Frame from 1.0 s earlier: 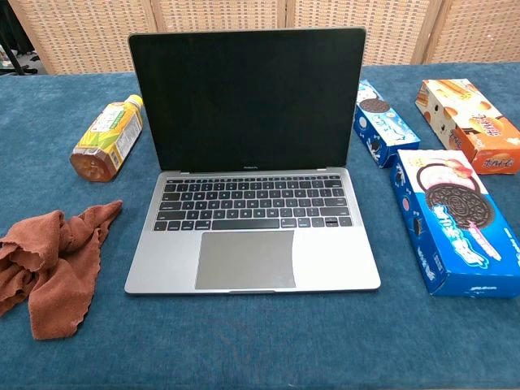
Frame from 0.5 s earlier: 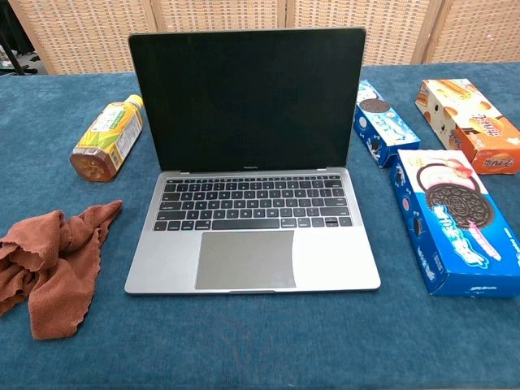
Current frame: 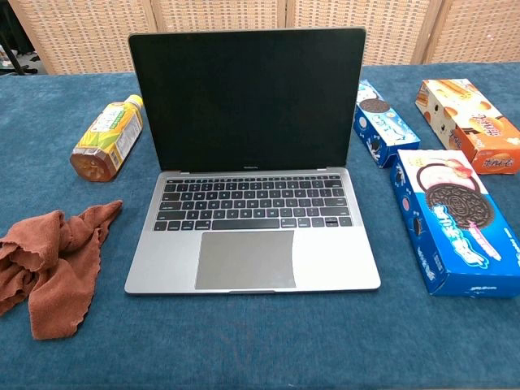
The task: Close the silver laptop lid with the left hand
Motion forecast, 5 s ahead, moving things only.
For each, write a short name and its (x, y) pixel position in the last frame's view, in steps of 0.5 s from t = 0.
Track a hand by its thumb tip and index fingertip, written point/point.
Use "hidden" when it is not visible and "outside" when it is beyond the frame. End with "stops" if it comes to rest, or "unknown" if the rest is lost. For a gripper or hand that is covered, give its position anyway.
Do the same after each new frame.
left robot hand: outside outside (24, 73)/(16, 0) (85, 67)/(90, 0) (115, 75)/(134, 0) (146, 70)/(177, 0) (185, 77)/(222, 7) (208, 85)/(245, 14) (220, 84)/(250, 28) (228, 75)/(250, 32) (230, 69)/(245, 32)

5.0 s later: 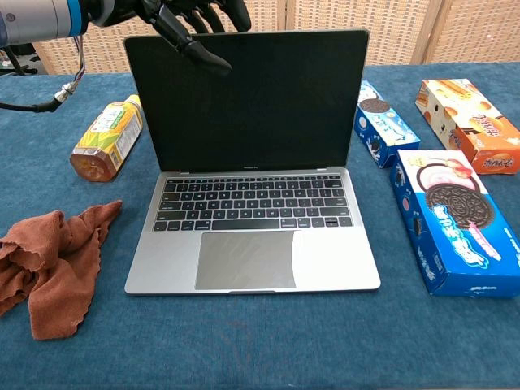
silver laptop: (251, 163) (251, 165) (251, 169) (251, 176) (251, 182) (251, 197) (251, 213) (252, 226) (252, 232) stops
left robot hand: (230, 69)/(245, 32) (230, 80)/(246, 43) (237, 76)/(255, 39) (240, 82)/(259, 45) (235, 95)/(255, 61) (234, 121)/(250, 89) (240, 155)/(258, 122) (240, 187)/(258, 152) (236, 213)/(252, 181) (231, 236)/(247, 206) (224, 253)/(242, 225)

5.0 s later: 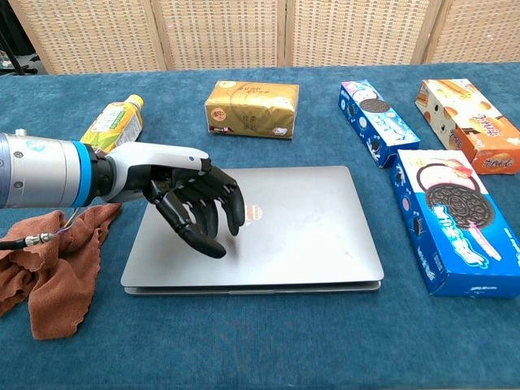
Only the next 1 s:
left robot hand: (224, 253)/(242, 225) (219, 258)/(237, 228) (217, 171)/(233, 137)

